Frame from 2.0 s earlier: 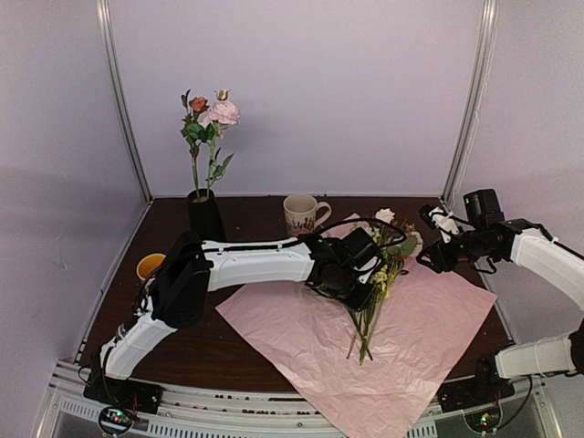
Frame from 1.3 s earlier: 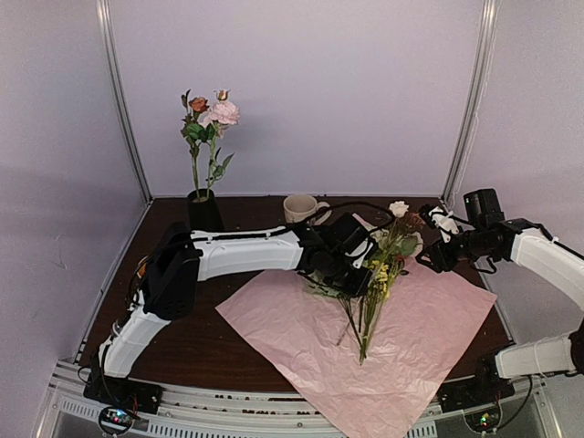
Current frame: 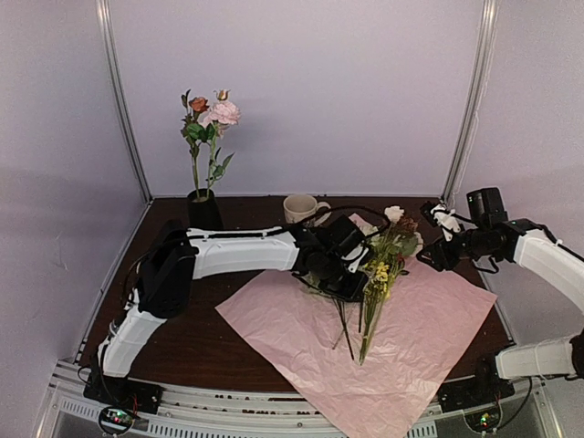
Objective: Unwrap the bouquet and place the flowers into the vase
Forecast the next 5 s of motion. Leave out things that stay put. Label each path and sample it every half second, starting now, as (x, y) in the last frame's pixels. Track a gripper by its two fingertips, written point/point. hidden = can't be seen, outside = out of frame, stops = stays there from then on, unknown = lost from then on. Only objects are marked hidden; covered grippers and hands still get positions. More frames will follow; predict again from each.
white, mauve and orange rose spray: (381, 259) (377, 158) (368, 127) (367, 113) (362, 113) (360, 116) (345, 110) (296, 99) (229, 86) (188, 80) (195, 93)
robot's left gripper: (361, 299)/(362, 299) (381, 221)/(382, 221) (384, 196)/(384, 196) (382, 194)/(383, 194) (378, 192)/(384, 193) (370, 164)/(376, 166) (367, 166)/(368, 166) (296, 158)/(297, 158) (205, 119)/(206, 120) (190, 111)/(191, 111) (201, 123)/(202, 124)
robot's right gripper: (418, 256)/(430, 246) (417, 226)/(424, 212) (388, 250)/(390, 241) (381, 248)/(381, 248) (382, 257)/(382, 257) (382, 261)/(382, 261) (384, 267)/(386, 258) (405, 262)/(411, 246) stops

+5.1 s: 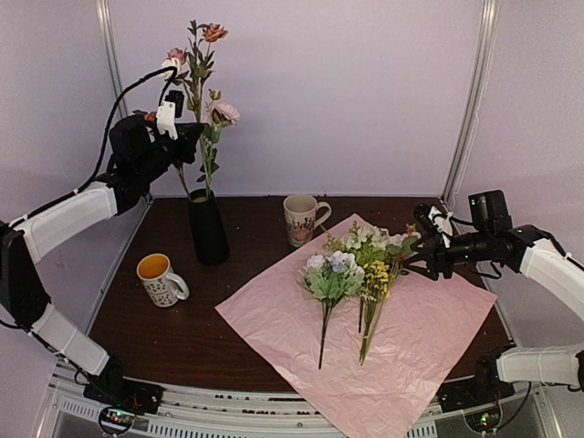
white, mauve and orange rose spray: (196, 96) (206, 129) (207, 146) (208, 155) stops
robot's left gripper: (201, 127)/(202, 128) (206, 157)/(207, 157) (207, 174)/(208, 174) (201, 185)/(211, 187) (196, 159)/(206, 160) (208, 166)/(208, 166) (192, 157)/(204, 159) (231, 224)/(243, 229) (303, 305)/(315, 312) (314, 320)/(326, 326) (324, 316)/(331, 318)

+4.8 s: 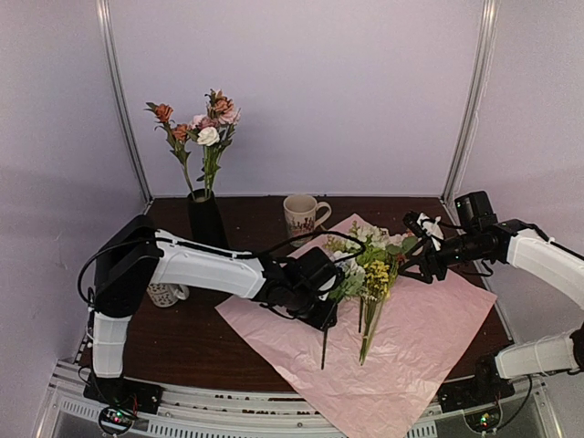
blue and white hydrangea bunch: (335, 288) (337, 282) (358, 245) (366, 236) (356, 199) (356, 168) (358, 162) (363, 165) (297, 115) (245, 110) (201, 112)
robot's left gripper: (324, 318)/(334, 323) (325, 309)/(325, 309) (343, 275)/(343, 275) (355, 268)/(355, 268) (351, 241)/(351, 241) (361, 203)/(361, 203) (364, 201)/(372, 203) (371, 197)/(372, 197) (308, 152)/(308, 152) (240, 143)/(241, 143) (196, 127)/(197, 127)
robot's right gripper: (399, 271)/(406, 257) (399, 271)/(407, 256) (398, 270)/(405, 254) (390, 237)/(394, 228) (382, 246)/(388, 238) (370, 270)/(373, 257) (363, 268)/(363, 268) (365, 274)/(365, 272) (403, 280)/(405, 260) (406, 281)/(410, 257) (405, 282)/(410, 259)

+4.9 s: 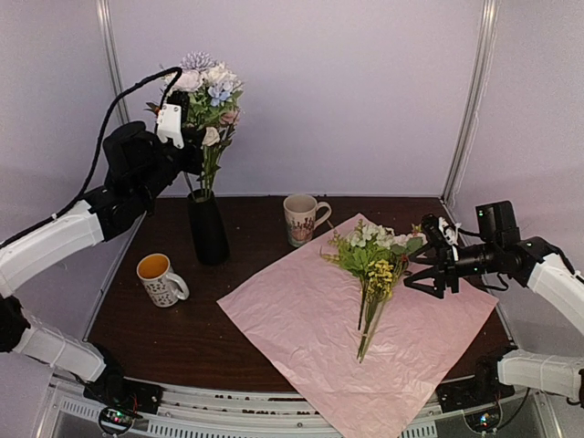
blue and white hydrangea bunch: (203, 109) (195, 118) (188, 114) (181, 111) (187, 120) (197, 132) (195, 143) (194, 157) (191, 163) (188, 167) (186, 169)
robot's left gripper: (202, 130)/(203, 130) (196, 132)/(198, 132) (200, 139)/(201, 139) (187, 125)/(188, 125) (189, 140)/(190, 140) (203, 144)/(204, 145) (198, 156)/(199, 156) (198, 171)/(199, 171) (195, 181)/(201, 182) (183, 174)/(193, 175) (181, 175)/(186, 176)

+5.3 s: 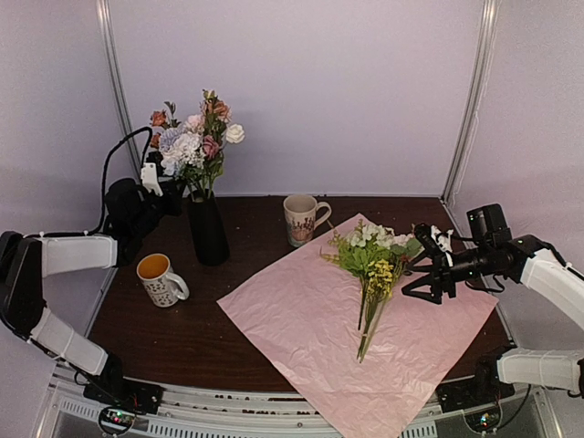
blue and white hydrangea bunch: (185, 171) (185, 176) (186, 182) (185, 187) stops
robot's left gripper: (184, 181)/(184, 181) (186, 188)/(186, 188) (180, 197)/(184, 197) (169, 208)/(178, 208) (159, 222)/(169, 221) (193, 265)/(202, 267) (316, 293)/(326, 302) (376, 305)/(383, 314) (351, 312)/(358, 320) (338, 301)/(346, 309) (332, 298)/(341, 306)
robot's right gripper: (403, 291)/(407, 268) (404, 292)/(407, 269) (403, 292)/(406, 269) (403, 293)/(406, 270) (402, 292)/(405, 270) (401, 288)/(405, 266) (405, 266)/(417, 249) (430, 243)/(449, 235) (408, 285)/(416, 287) (390, 300)/(395, 302) (386, 302)/(389, 303)

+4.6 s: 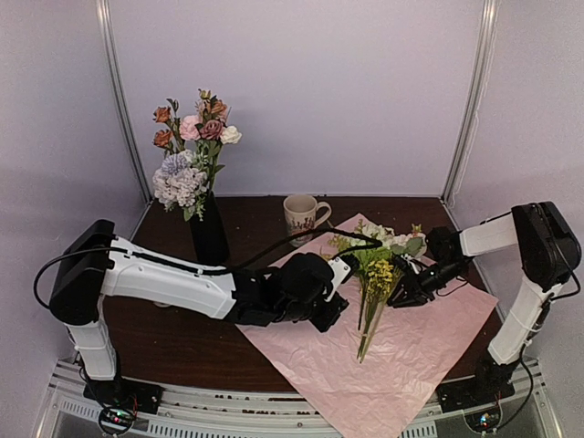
pale pink long-stemmed rose: (397, 271) (397, 271) (395, 271) (401, 268) (410, 259) (417, 256) (418, 261) (412, 247) (408, 211) (401, 177) (365, 159)
yellow flower bunch: (376, 295) (376, 295) (374, 292) (379, 292) (389, 288) (397, 287) stops
robot's left gripper: (337, 296)/(346, 304) (330, 300)/(339, 308) (328, 301)/(337, 309) (328, 300)/(337, 308) (328, 297)/(337, 305) (326, 297)/(335, 306) (326, 297)/(335, 306) (323, 298)/(333, 307) (322, 296)/(331, 304) (319, 279)/(332, 289) (339, 219)/(354, 227)
robot's right gripper: (389, 303)/(393, 305) (385, 303)/(388, 305) (380, 295)/(383, 298) (389, 294)/(390, 295) (406, 290)/(407, 290) (416, 277)/(424, 276) (414, 299)/(421, 299) (415, 298)/(416, 298) (425, 273)/(426, 273) (414, 248)/(414, 247) (381, 254)/(381, 253)

